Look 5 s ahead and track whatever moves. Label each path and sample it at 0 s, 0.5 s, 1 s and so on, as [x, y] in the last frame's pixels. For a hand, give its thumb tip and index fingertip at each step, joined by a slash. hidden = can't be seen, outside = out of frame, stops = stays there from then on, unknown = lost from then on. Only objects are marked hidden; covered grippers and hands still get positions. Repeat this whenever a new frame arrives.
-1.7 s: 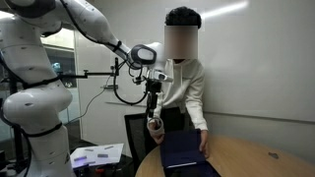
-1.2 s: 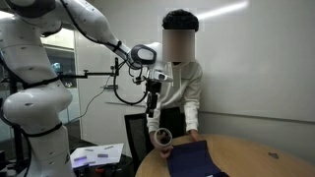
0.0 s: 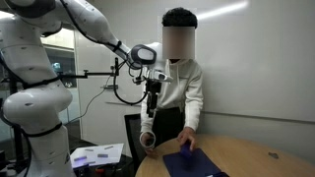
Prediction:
small purple box: [186, 150] [213, 158] [211, 154] [181, 143] [179, 146] [177, 148] [177, 149] [182, 147] [186, 146] stops
hand on the left: [154, 149]/[156, 156] [155, 130]/[154, 136] [157, 119]/[154, 124] [158, 119]/[155, 124] [154, 114]/[151, 120] [142, 105]/[142, 112] [132, 99]/[134, 106] [132, 105]/[132, 111] [132, 109]/[130, 115] [117, 110]/[118, 116] [72, 102]/[70, 107]
hand on the right: [181, 145]/[191, 150] [207, 152]/[219, 160] [207, 150]/[214, 157] [180, 141]/[183, 146] [177, 144]/[183, 149] [174, 143]/[179, 147] [173, 143]/[178, 146] [179, 142]/[184, 145] [184, 141]/[188, 143] [161, 106]/[162, 111] [136, 115]/[138, 118]

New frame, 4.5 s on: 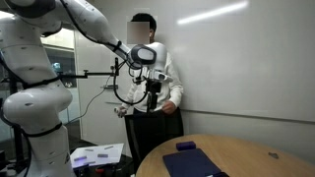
hand on the left: [120, 111]/[121, 117] [75, 102]/[73, 107] outside outside outside outside outside outside outside outside outside
hand on the right: [163, 106]/[163, 111] [138, 114]/[140, 118] outside outside outside outside outside outside outside outside outside

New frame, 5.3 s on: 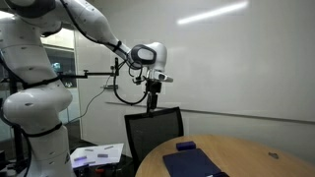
navy tablet case: [192, 165] [192, 165] [192, 165] [192, 165] [190, 165] [184, 165] stops

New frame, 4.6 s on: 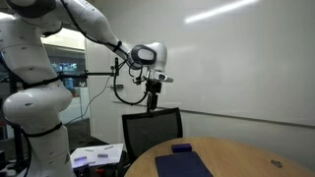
hand on the left: outside outside outside outside outside outside [71, 118]/[70, 124] [91, 114]/[91, 120] [112, 109]/[112, 115] [128, 103]/[128, 109] [132, 103]/[132, 109]
hand on the right: outside outside outside outside outside [92, 114]/[95, 116] [138, 105]/[142, 106] [148, 117]/[151, 120] [158, 132]/[160, 139] [183, 165]/[186, 171] [201, 170]/[205, 175]

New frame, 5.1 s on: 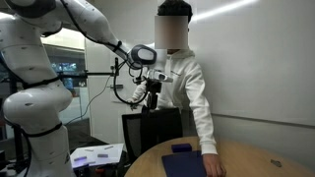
hand on the left: [133, 103]/[133, 109] [130, 104]/[129, 110] [118, 107]/[117, 113] [102, 106]/[100, 112] outside outside outside outside outside outside outside
hand on the right: [205, 170]/[210, 175] [176, 134]/[177, 140] [142, 102]/[143, 106] outside [114, 120]/[117, 123] [78, 126]/[81, 130] outside outside outside outside outside

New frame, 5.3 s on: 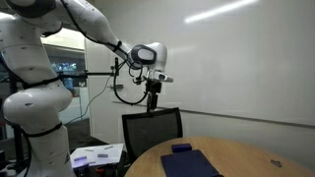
small purple box: [182, 148] [182, 148] [182, 148] [182, 148] [182, 148] [182, 148] [181, 148] [178, 150] [146, 169] stops
hand on the left: outside outside outside outside outside outside [77, 109]/[75, 115] [110, 100]/[108, 105] [114, 99]/[112, 103] [66, 110]/[63, 113] outside
hand on the right: outside outside outside outside [98, 117]/[99, 120] [120, 112]/[123, 114] outside [178, 146]/[186, 149] [138, 154]/[146, 159] [124, 113]/[126, 117] [114, 108]/[117, 110]

